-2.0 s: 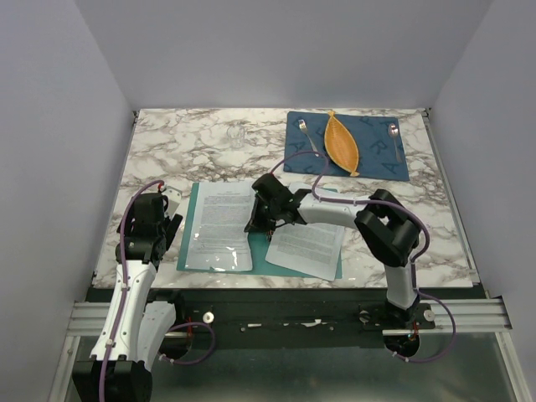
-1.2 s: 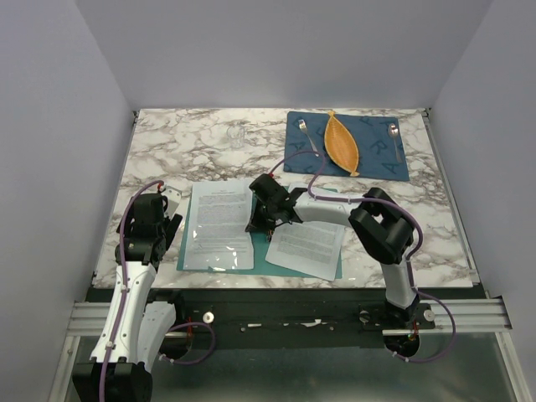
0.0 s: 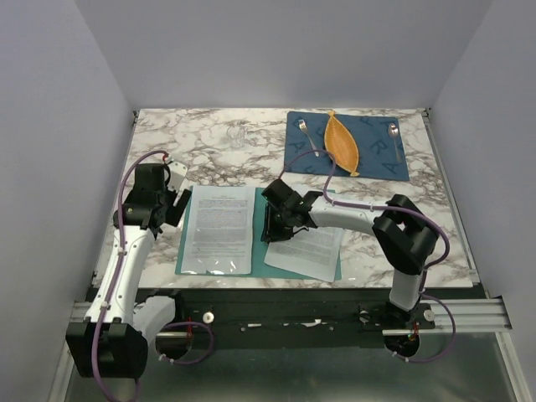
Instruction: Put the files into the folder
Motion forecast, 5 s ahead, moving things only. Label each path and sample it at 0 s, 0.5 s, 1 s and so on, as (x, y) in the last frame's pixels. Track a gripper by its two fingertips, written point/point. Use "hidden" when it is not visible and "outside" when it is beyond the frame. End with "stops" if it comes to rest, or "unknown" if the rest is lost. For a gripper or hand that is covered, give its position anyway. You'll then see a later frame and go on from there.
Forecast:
teal folder with metal clip: (261, 232) (262, 232) (263, 232) (260, 231) (249, 224) stops
printed sheet in clear sleeve: (220, 230) (221, 231) (222, 231) (219, 229) (209, 222) stops
white printed paper sheet: (308, 233) (311, 233) (313, 234) (311, 233) (300, 225) stops
robot's left gripper: (143, 201)/(171, 212) (149, 202)/(176, 213) (159, 190)/(187, 203) (190, 187)/(215, 201) (187, 188)/(213, 201) (192, 195)/(218, 207) (221, 204)/(242, 217) (233, 214)/(250, 223) (242, 226)/(253, 230) (245, 228)/(254, 232) (247, 231)/(253, 234)
robot's right gripper: (263, 239)/(271, 240) (278, 246)/(284, 247) (269, 232)/(271, 232) (264, 236)/(270, 237) (254, 229)/(256, 230) (251, 217)/(259, 220) (265, 229)/(269, 231) (259, 228)/(261, 229) (262, 232)/(263, 232) stops

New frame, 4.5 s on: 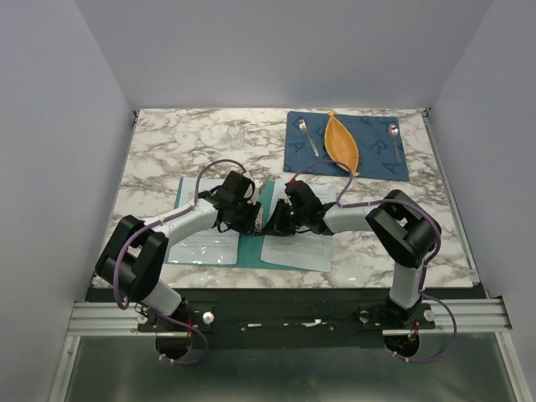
teal folder with metal clip: (248, 224) (249, 223) (249, 222) (251, 220) (252, 219) (253, 219) (258, 216) (259, 215) (259, 215) (256, 216) (254, 219)
printed sheet in clear sleeve: (209, 221) (209, 220) (210, 218) (212, 214) (213, 213) (217, 208) (227, 196) (229, 193) (229, 193) (226, 194) (220, 200)
white printed paper sheet: (299, 224) (299, 224) (300, 224) (300, 225) (301, 226) (302, 230) (305, 240) (307, 245) stops
robot's left gripper: (245, 228)/(254, 232) (247, 231)/(253, 234) (250, 230)/(254, 232) (254, 230)/(255, 230) (256, 231)/(256, 231) (257, 231)/(257, 231) (269, 225)/(269, 225) (266, 223)/(266, 223) (224, 200)/(224, 200) (207, 204)/(207, 204) (204, 227)/(204, 227)
robot's right gripper: (263, 232)/(264, 232) (263, 232)/(263, 232) (264, 232)/(264, 232) (263, 231)/(263, 231) (263, 231)/(263, 231) (263, 231)/(263, 231) (263, 232)/(263, 232) (262, 231)/(262, 231) (266, 226)/(268, 226) (270, 182)/(274, 183) (271, 201)/(275, 202)

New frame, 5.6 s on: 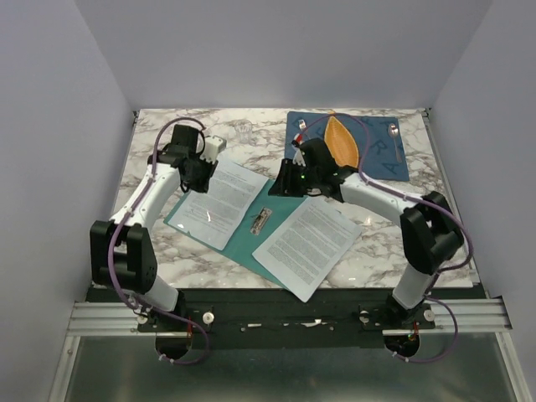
teal folder with metal clip: (254, 220) (254, 220) (254, 220) (251, 222) (248, 223) (246, 224) stops
printed sheet in clear sleeve: (219, 202) (219, 202) (220, 203) (217, 206) (212, 210) (209, 213) (209, 214) (207, 215) stops
white printed paper sheet: (307, 246) (307, 246) (307, 246) (305, 245) (302, 243) (301, 241) stops
robot's left gripper: (208, 190)/(208, 190) (216, 186)/(216, 186) (212, 201)/(212, 201) (206, 208)/(206, 208) (201, 214)/(201, 214) (201, 214)/(201, 214) (200, 215)/(200, 215) (199, 218)/(199, 218) stops
robot's right gripper: (269, 194)/(276, 195) (251, 239)/(251, 239) (248, 224)/(248, 224) (260, 205)/(260, 205) (265, 207)/(265, 207) (248, 232)/(248, 232) (240, 222)/(240, 222) (244, 202)/(244, 202) (248, 192)/(248, 192) (262, 199)/(262, 199) (247, 233)/(247, 233)

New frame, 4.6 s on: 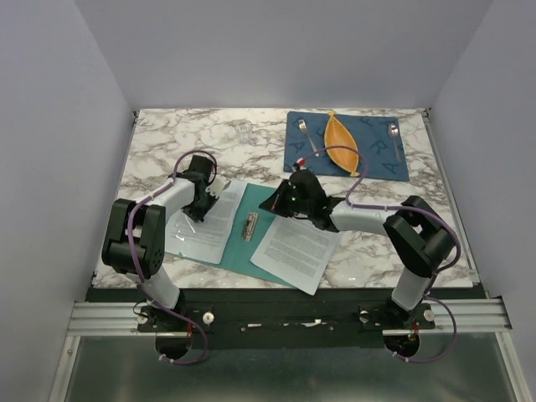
white printed paper sheet: (298, 240) (298, 240) (298, 240) (297, 239) (296, 239) (296, 239) (296, 239) (291, 238) (286, 236) (281, 235) (276, 233)
robot's right gripper: (260, 207)/(260, 207) (248, 234)/(248, 234) (240, 226)/(240, 226) (246, 210)/(246, 210) (253, 195)/(261, 200) (312, 234)/(324, 239) (324, 246)/(334, 250) (324, 244)/(324, 244) (314, 238)/(314, 238) (308, 236)/(308, 236) (307, 236)/(307, 236)

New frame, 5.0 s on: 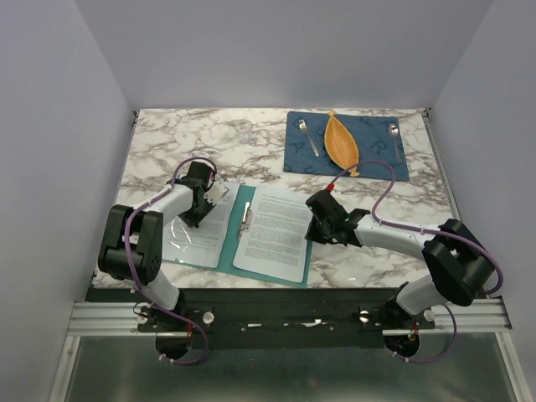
robot's left gripper: (190, 225)/(190, 225) (190, 225)/(190, 225) (190, 225)/(190, 225) (189, 225)/(189, 225) (190, 224)/(190, 224) (187, 194)/(187, 194) (188, 209)/(188, 209) (188, 210)/(188, 210) (185, 212)/(185, 212) stops
robot's right gripper: (307, 236)/(307, 236) (302, 238)/(312, 241) (294, 232)/(303, 233) (252, 199)/(259, 201) (243, 191)/(250, 195) (242, 191)/(249, 195) (243, 194)/(251, 196) (240, 196)/(248, 199) (235, 203)/(243, 205) (233, 207)/(241, 210) (226, 210)/(234, 211)

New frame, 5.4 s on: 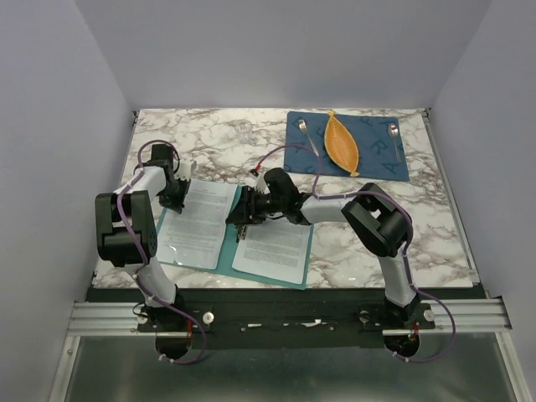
robot's left gripper: (181, 211)/(181, 211) (167, 181)/(187, 185) (193, 172)/(195, 172) (217, 177)/(242, 185) (231, 188)/(255, 195) (237, 190)/(260, 197) (237, 190)/(260, 197) (237, 190)/(259, 197) (237, 191)/(258, 198) (236, 191)/(257, 198) (237, 196)/(258, 204)
robot's right gripper: (227, 222)/(234, 223) (225, 206)/(229, 206) (254, 200)/(254, 200) (284, 208)/(295, 207) (300, 234)/(315, 236) (301, 240)/(307, 241) (302, 242)/(302, 242) (304, 245)/(304, 245) (300, 244)/(300, 244) (295, 245)/(302, 244) (289, 243)/(304, 240)

